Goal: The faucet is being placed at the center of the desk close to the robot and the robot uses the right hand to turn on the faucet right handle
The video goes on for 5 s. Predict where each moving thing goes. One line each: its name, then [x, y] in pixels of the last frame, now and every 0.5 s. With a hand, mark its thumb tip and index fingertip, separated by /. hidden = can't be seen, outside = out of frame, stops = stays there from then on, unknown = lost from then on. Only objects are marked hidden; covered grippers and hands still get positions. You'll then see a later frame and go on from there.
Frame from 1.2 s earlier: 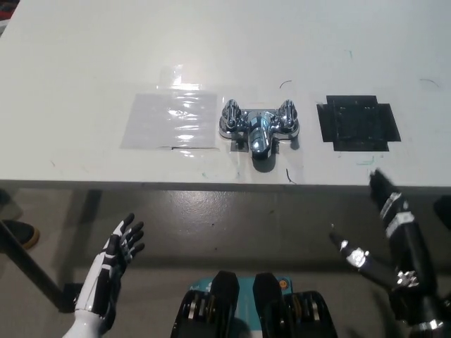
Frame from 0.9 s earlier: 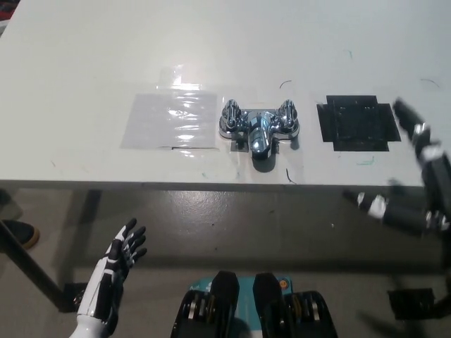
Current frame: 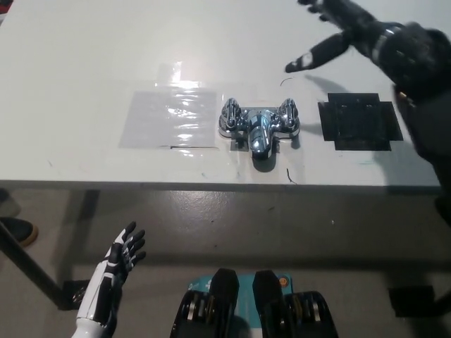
chrome faucet lever handle: [289, 113] [289, 113] [289, 113] [289, 113] [289, 113] [289, 113] [289, 113] [289, 113] [292, 113] [295, 113] [299, 111]
left robot hand: [117, 244]/[133, 224] [117, 246]/[132, 224] [117, 247]/[130, 223] [117, 246]/[129, 221] [115, 245]/[129, 220] [115, 243]/[129, 218] [114, 242]/[128, 217] [115, 240]/[128, 213] [116, 238]/[128, 210] stops
right robot hand: [287, 69]/[295, 0] [274, 77]/[274, 11] [273, 80]/[269, 19] [283, 93]/[276, 34] [286, 113]/[282, 58] [283, 122]/[277, 70] [281, 132]/[276, 84] [278, 135]/[284, 87] [278, 129]/[295, 77] [287, 119]/[306, 72] [296, 118]/[314, 76]

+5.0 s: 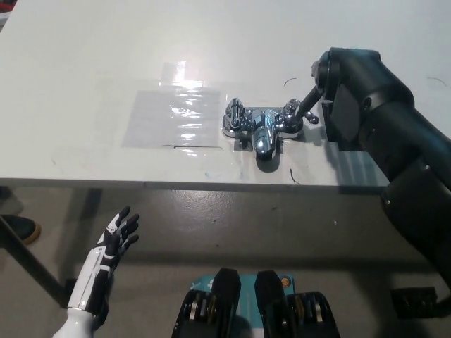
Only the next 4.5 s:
chrome faucet lever handle: [300, 111] [304, 106] [304, 99] stops
left robot hand: [116, 235]/[128, 208] [117, 235]/[128, 208] [117, 235]/[129, 207] [118, 234]/[129, 206] [119, 235]/[129, 207] [120, 234]/[130, 208] [122, 229]/[131, 205] [124, 221]/[132, 197] [123, 214]/[132, 191] [121, 211]/[132, 187]
right robot hand: [297, 118]/[315, 77] [304, 117]/[326, 73] [310, 107]/[329, 69] [309, 110]/[325, 71] [303, 97]/[310, 60] [332, 67]/[337, 17] [360, 105]/[355, 41] [371, 182]/[373, 97] [360, 235]/[377, 146] [341, 266]/[367, 186]

